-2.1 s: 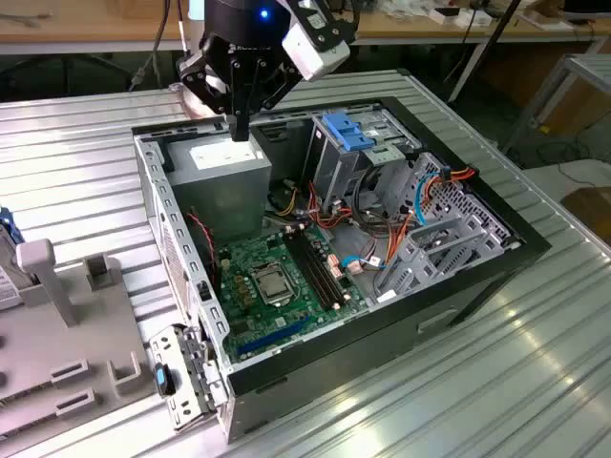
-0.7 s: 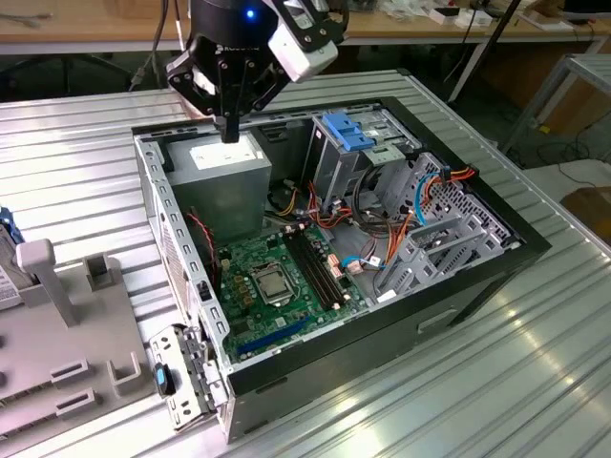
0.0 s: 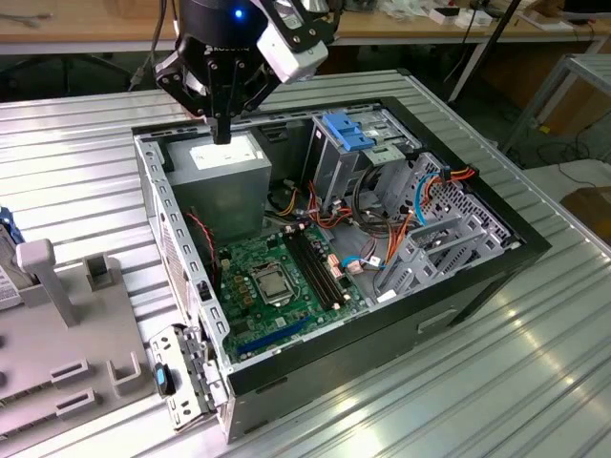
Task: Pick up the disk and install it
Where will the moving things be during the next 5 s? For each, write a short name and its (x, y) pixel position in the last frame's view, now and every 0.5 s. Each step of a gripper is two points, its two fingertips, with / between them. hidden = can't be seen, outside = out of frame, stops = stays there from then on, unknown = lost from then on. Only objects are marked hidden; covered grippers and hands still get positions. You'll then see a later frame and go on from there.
gripper: (219, 141)/(219, 141) (209, 142)/(208, 142) (202, 143)/(202, 143) (196, 144)/(196, 144) (189, 145)/(188, 145) (183, 146)/(182, 146) (174, 147)/(174, 147) (167, 148)/(166, 148) (159, 149)/(159, 150) (152, 151)/(152, 151) (143, 152)/(143, 152)

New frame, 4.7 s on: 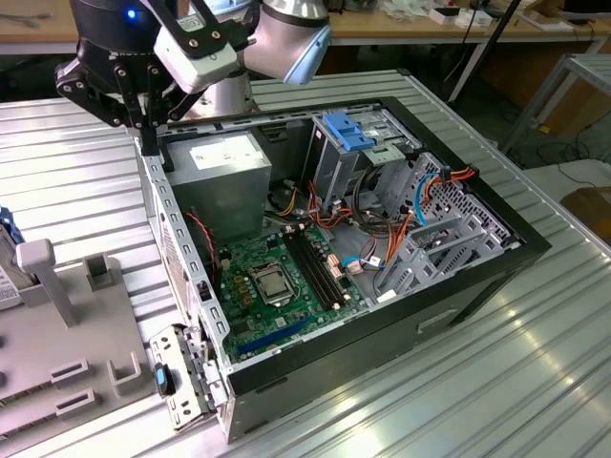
gripper: (148, 151)/(148, 151) (140, 153)/(139, 153) (130, 154)/(130, 154) (123, 155)/(122, 155) (114, 156)/(114, 156) (106, 158)/(105, 158) (95, 159)/(94, 159) (85, 161)/(85, 161) (76, 162)/(75, 162) (62, 164)/(61, 165) (47, 167)/(46, 167)

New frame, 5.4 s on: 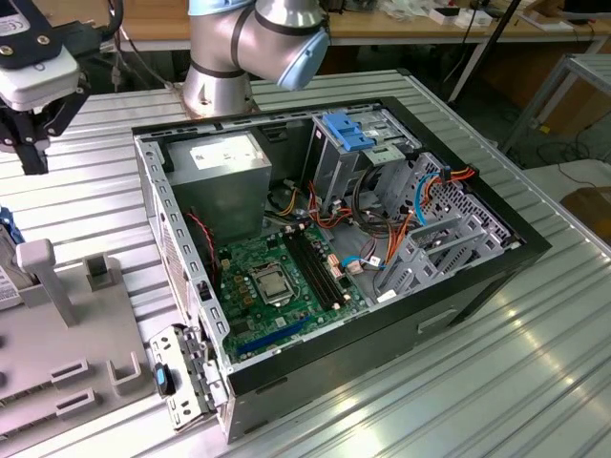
gripper: (34, 169)/(33, 169) (8, 173)/(7, 173) outside outside outside outside outside outside stops

